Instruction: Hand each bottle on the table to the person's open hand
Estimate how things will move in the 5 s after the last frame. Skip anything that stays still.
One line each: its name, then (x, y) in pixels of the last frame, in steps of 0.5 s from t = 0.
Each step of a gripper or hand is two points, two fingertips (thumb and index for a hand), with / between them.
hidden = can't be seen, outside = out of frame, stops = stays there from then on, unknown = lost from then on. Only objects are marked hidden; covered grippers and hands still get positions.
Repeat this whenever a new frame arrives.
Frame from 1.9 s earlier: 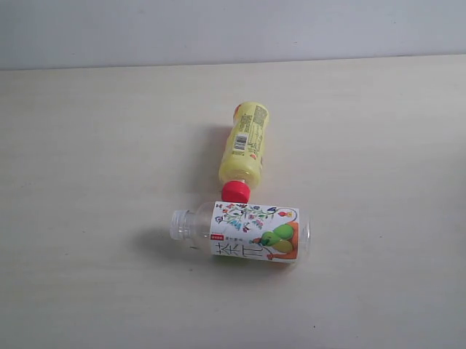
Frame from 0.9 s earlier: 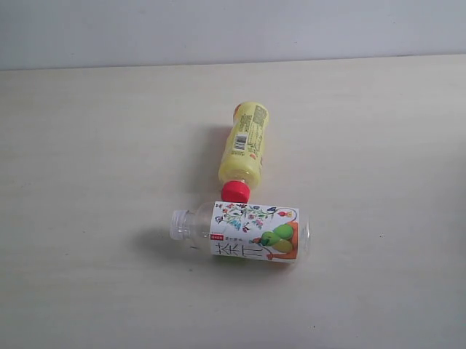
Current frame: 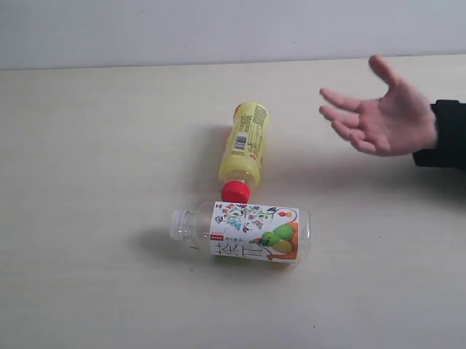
person's hand: (374, 58)/(322, 92) (358, 96)/(311, 134) (358, 100)/(310, 140) (358, 99)/(310, 138) (357, 101)/(309, 138) (357, 103)/(310, 138) (358, 104)/(310, 137) (357, 103)/(310, 136) stops
robot's right gripper: outside outside outside outside outside (399, 176)/(400, 175) (355, 206)/(360, 198) (364, 226)/(372, 221) (342, 226)/(350, 223) (338, 221)/(346, 218) (299, 216)/(317, 186)

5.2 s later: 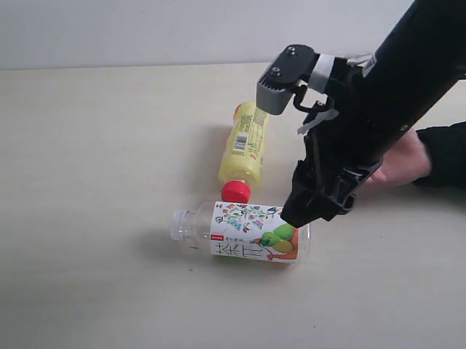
clear bottle with white fruit label: (244, 232) (244, 232) (244, 233) (243, 235) (234, 235) (296, 189) (392, 129) (413, 129) (398, 148) (390, 157) (392, 157)
person's hand: (357, 102)/(312, 132) (358, 103)/(313, 133) (358, 104)/(313, 133) (358, 104)/(313, 133) (359, 106)/(314, 133) (360, 105)/(314, 132) (363, 103)/(316, 131) (367, 103)/(319, 131) (369, 105)/(322, 134) (369, 107)/(323, 135) (371, 106)/(327, 135)
robot's right gripper: (289, 222)/(304, 183) (279, 252)/(285, 200) (257, 256)/(262, 199) (258, 268)/(261, 220) (242, 283)/(254, 245) (250, 227)/(281, 190) (364, 146)/(410, 127) (387, 148)/(436, 135) (368, 178)/(410, 165) (365, 179)/(406, 166) (364, 180)/(412, 162)

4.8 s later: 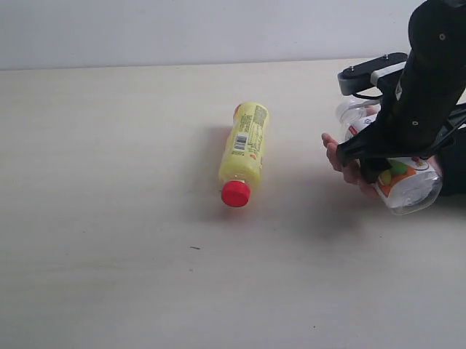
clear bottle with white fruit label: (390, 158) (395, 155) (399, 153) (401, 151) hidden hidden hidden hidden hidden hidden hidden
person's hand: (370, 108)/(324, 135) (372, 102)/(332, 133) (374, 96)/(341, 131) (376, 93)/(345, 130) outside outside outside outside outside outside outside
robot's right gripper: (367, 179)/(408, 164) (361, 181)/(419, 159) (418, 97)/outside outside outside outside outside outside outside outside outside

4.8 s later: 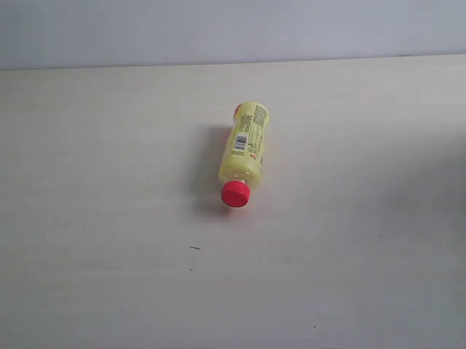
yellow bottle with red cap: (244, 151) (244, 151) (244, 151) (244, 151) (244, 151) (244, 151) (244, 151) (244, 151) (242, 152) (240, 144) (272, 90)
person's hand: outside outside (372, 34)/(318, 48) (361, 52)/(308, 67) (349, 70)/(297, 87) (342, 84)/(290, 103) (343, 89)/(289, 115) (341, 93)/(290, 122) (340, 98)/(291, 128) (339, 101)/(291, 124) (339, 101)/(296, 125)
robot's right gripper: outside outside outside (365, 41)/(366, 41) (301, 38)/(302, 38) (257, 101)/(270, 98) (217, 113)/(263, 109) (210, 126)/(262, 122) (218, 147)/(263, 143) (219, 138)/(258, 135) (243, 82)/(290, 74)

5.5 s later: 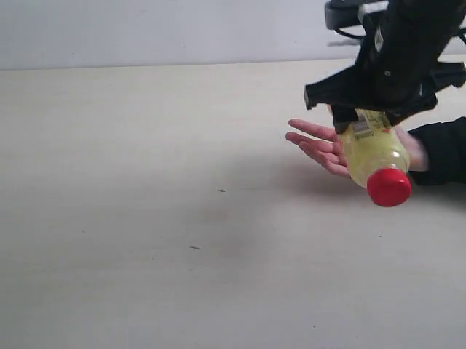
yellow bottle with red cap: (366, 137) (348, 142) (344, 139) (347, 140) (362, 127) (425, 64) hidden hidden hidden hidden hidden
person's hand: (339, 103)/(291, 121) (339, 100)/(297, 127) (336, 98)/(296, 124) (336, 98)/(295, 126) (347, 87)/(304, 115) (403, 34)/(363, 48) outside outside outside outside outside
robot's right gripper: (336, 127)/(384, 119) (324, 133)/(366, 126) (321, 131)/(362, 124) (315, 134)/(367, 124) (313, 131)/(371, 120) (410, 35)/(420, 33) outside outside outside outside outside

